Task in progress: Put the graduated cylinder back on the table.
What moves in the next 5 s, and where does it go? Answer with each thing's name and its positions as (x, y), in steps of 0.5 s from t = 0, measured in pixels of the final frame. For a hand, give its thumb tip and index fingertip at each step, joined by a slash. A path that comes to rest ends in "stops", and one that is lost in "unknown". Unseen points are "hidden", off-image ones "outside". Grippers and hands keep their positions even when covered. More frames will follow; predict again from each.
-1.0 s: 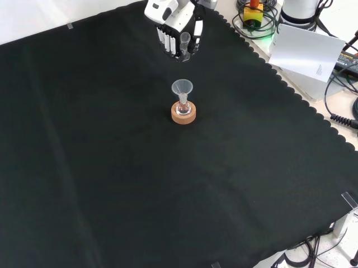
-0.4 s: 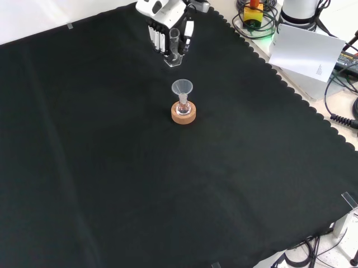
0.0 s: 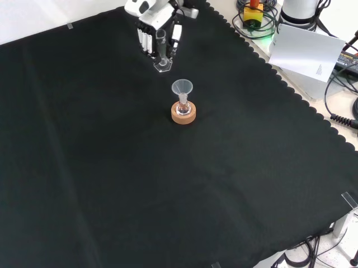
clear graduated cylinder: (162, 51) (144, 58) (132, 68) (128, 73) (126, 76) (125, 79) stops
five-fingered robot hand: (169, 56)/(156, 59) (152, 64)/(138, 66) (139, 75)/(126, 75) (134, 79)/(121, 80) (132, 83)/(119, 84) (131, 86)/(118, 87) (131, 88)/(118, 90) (132, 87)/(116, 90) (135, 81)/(108, 83) (138, 67)/(104, 65) (140, 53)/(100, 47)

